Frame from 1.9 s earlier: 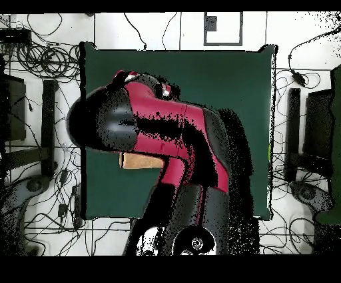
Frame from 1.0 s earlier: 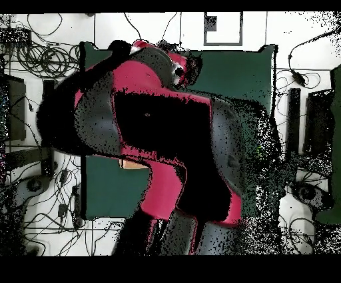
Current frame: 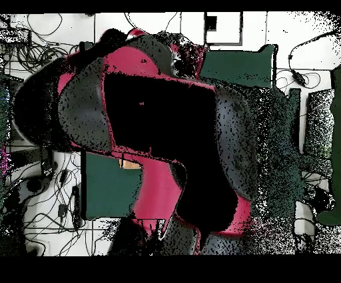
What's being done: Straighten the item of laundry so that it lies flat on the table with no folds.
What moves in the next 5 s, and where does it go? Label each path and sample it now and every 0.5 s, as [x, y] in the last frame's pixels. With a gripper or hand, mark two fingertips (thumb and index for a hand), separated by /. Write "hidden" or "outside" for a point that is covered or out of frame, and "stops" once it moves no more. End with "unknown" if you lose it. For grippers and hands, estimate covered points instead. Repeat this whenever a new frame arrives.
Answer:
gripper: [165, 32]/[184, 41] [187, 34]/[206, 44] [187, 32]/[206, 42] [188, 17]/[206, 26] [184, 34]/[202, 43] [184, 56]/[203, 67] [199, 49]/[225, 66] [234, 44]/[261, 64] [161, 37]/[189, 53] [114, 19]/[140, 36] [93, 3]/[115, 22]

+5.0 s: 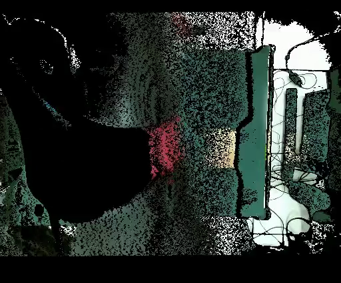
gripper: [94, 3]/[116, 22] [82, 12]/[100, 31] outside/[81, 15] outside outside outside outside/[156, 14] [159, 17]/[171, 50] [139, 14]/[153, 43] [121, 10]/[134, 38] [137, 22]/[147, 43]

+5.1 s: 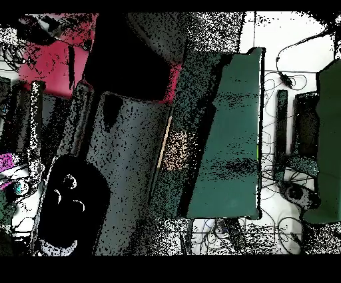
gripper: [147, 23]/[155, 43] [111, 16]/[124, 36] outside/[92, 16] [91, 2]/[108, 20] [107, 14]/[122, 29] [117, 24]/[130, 38] [137, 4]/[149, 27] outside/[187, 22] outside/[182, 14] outside/[177, 15] [179, 1]/[194, 18]

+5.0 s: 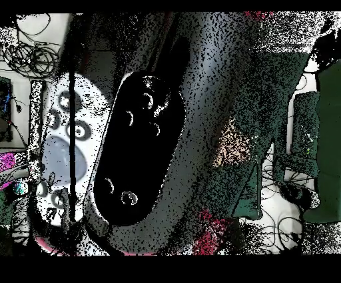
human hand: outside outside outside outside outside outside outside outside outside [97, 47]/[127, 73] [118, 32]/[139, 60]
gripper: [178, 1]/[192, 17] [198, 0]/[216, 12] outside/[229, 3] [207, 3]/[225, 13] [170, 23]/[189, 36] outside/[193, 20] [157, 23]/[179, 48] [162, 60]/[178, 79] [158, 55]/[172, 69] [173, 43]/[188, 53] [173, 45]/[190, 52]

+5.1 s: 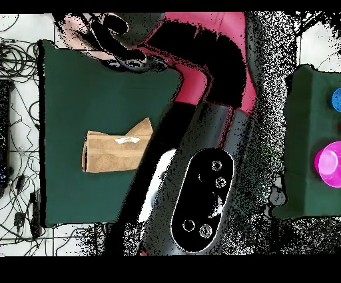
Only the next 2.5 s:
human hand: [123, 29]/[142, 57] [131, 25]/[149, 51] [134, 24]/[152, 51] [133, 26]/[150, 51] [137, 24]/[153, 49] [139, 20]/[156, 46]
gripper: [174, 44]/[191, 51] [177, 40]/[194, 46] [181, 43]/[198, 48] [181, 40]/[198, 44] [182, 38]/[199, 42] [184, 35]/[201, 40]

